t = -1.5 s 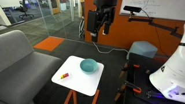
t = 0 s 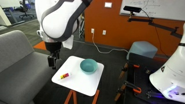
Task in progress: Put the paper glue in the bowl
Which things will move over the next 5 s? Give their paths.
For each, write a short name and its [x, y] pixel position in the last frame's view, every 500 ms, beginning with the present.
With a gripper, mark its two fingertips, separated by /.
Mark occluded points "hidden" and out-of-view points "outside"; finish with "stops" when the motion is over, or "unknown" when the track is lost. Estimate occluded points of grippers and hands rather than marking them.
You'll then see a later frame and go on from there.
colorful glue stick: [64, 76] [64, 76] [64, 76] [65, 77] [65, 77] [65, 77] [65, 77] [65, 77] [64, 76] [64, 73] [67, 64]
gripper: [58, 58]/[55, 67] [60, 67]/[61, 76] [61, 72]/[63, 79] [63, 75]/[64, 78] [62, 76]/[62, 77] [60, 75]/[62, 80] [61, 76]/[63, 79] [63, 77]/[64, 79] [62, 78]/[63, 80] [60, 72]/[60, 74] [64, 62]/[64, 64]

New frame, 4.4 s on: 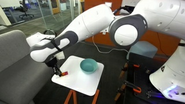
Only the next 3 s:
colorful glue stick: [63, 75] [66, 66] [71, 61] [79, 63] [86, 64] [89, 65] [89, 66]
gripper: [60, 74]/[61, 76] [62, 64]/[62, 66] [69, 58]/[69, 60] [78, 58]/[78, 60] [86, 61]/[86, 63] [88, 62]/[87, 65] [87, 57]/[85, 64]

